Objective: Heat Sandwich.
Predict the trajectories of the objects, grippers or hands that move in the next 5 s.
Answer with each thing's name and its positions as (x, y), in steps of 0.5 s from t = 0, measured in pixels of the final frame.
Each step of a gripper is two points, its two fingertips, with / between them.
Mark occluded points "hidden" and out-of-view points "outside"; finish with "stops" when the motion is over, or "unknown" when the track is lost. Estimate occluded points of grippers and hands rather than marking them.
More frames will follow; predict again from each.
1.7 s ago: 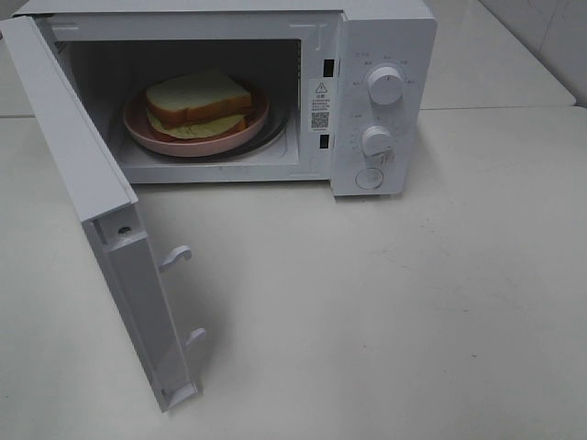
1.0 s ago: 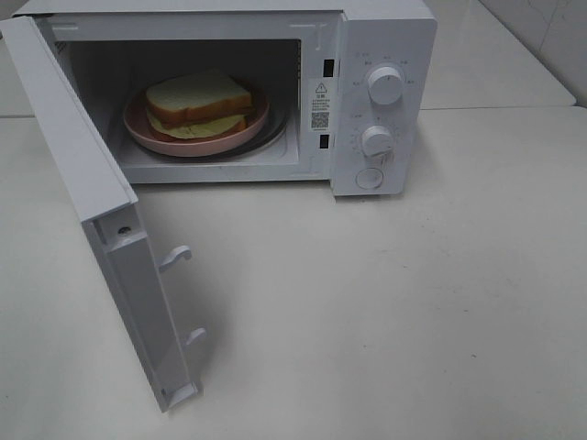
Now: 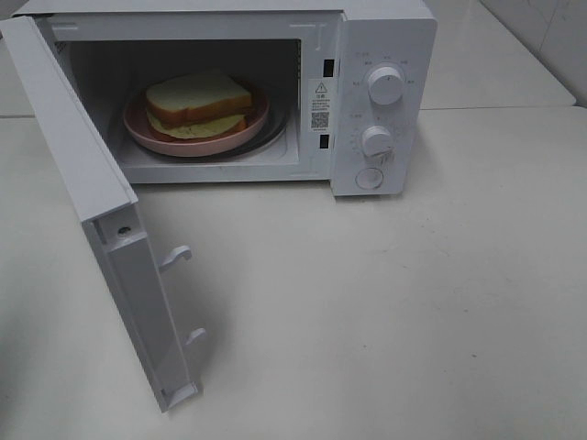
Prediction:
white microwave door: (103, 207) (103, 207) (103, 207) (103, 207) (135, 182) (171, 147) (179, 124) (180, 115) (181, 112) stops
left gripper: outside outside outside (32, 152)/(38, 158) (75, 142)/(81, 148) (145, 126)/(151, 131) (203, 115)/(210, 119) (228, 95)/(236, 99) (254, 86)/(261, 90) (267, 81)/(275, 85) (278, 77)/(285, 81)

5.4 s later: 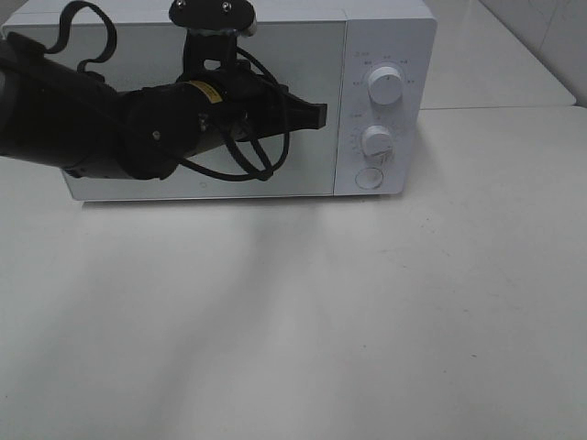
left gripper: (279, 91)/(286, 94) (291, 162)/(297, 168) (258, 219)/(257, 228) (121, 221)/(116, 234) outside outside outside outside outside outside outside

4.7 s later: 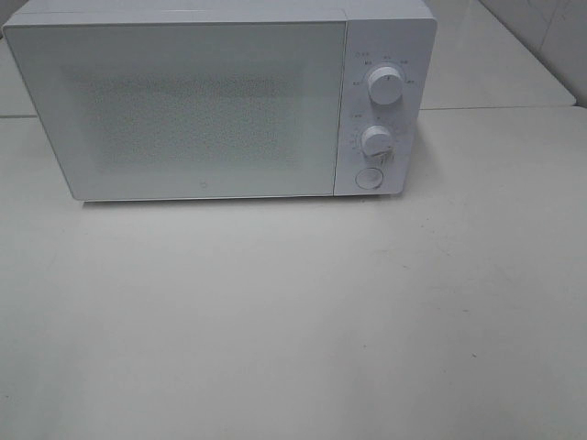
right gripper: outside outside outside outside (577, 75)/(583, 60) (543, 83)/(550, 70) (464, 124)/(472, 116) (406, 158)/(420, 158) (369, 162)/(411, 160) (357, 166)/(407, 164) (355, 144)/(402, 143)

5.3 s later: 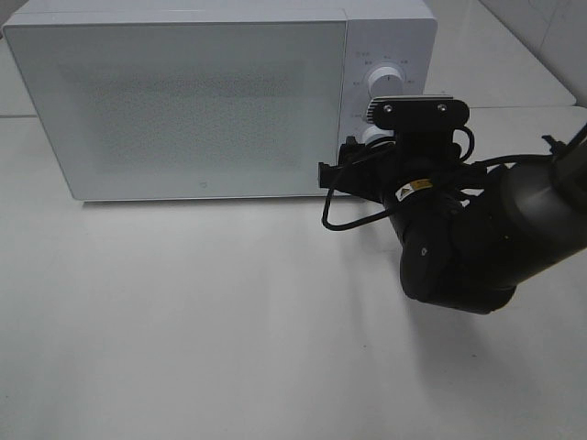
right gripper: (351, 142)/(397, 141) (349, 139)/(395, 138) (348, 136)/(394, 136) (352, 145)/(398, 144) (352, 137)/(397, 138) (351, 134)/(396, 135) (354, 137)/(393, 139) (362, 135)/(389, 142) (365, 133)/(388, 146) (370, 130)/(384, 151) (377, 128)/(377, 154)

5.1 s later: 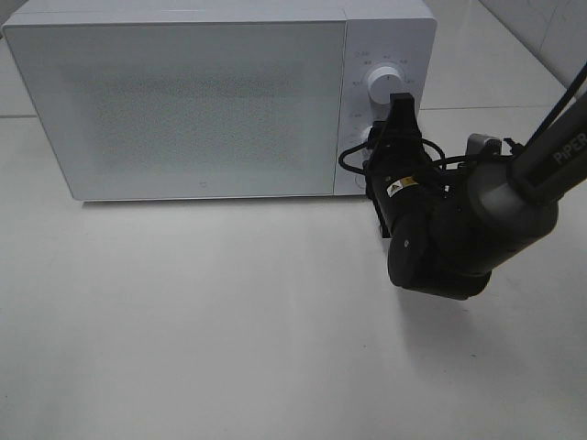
right gripper: (378, 127)/(376, 154) (382, 127)/(372, 154) (382, 127)/(373, 155) (381, 122)/(374, 160) (372, 124)/(366, 176) (349, 144)/(342, 198) (381, 171)/(380, 216) (442, 204)/(450, 231) (547, 221)/(558, 246) outside outside

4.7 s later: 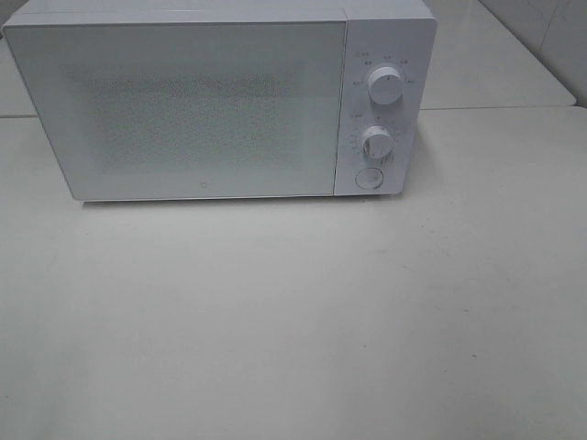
right gripper: outside outside outside outside outside outside (537, 112)/(543, 99) (463, 157)/(470, 148) (382, 186)/(389, 181) (363, 192)/(370, 189) (372, 180)/(377, 183)

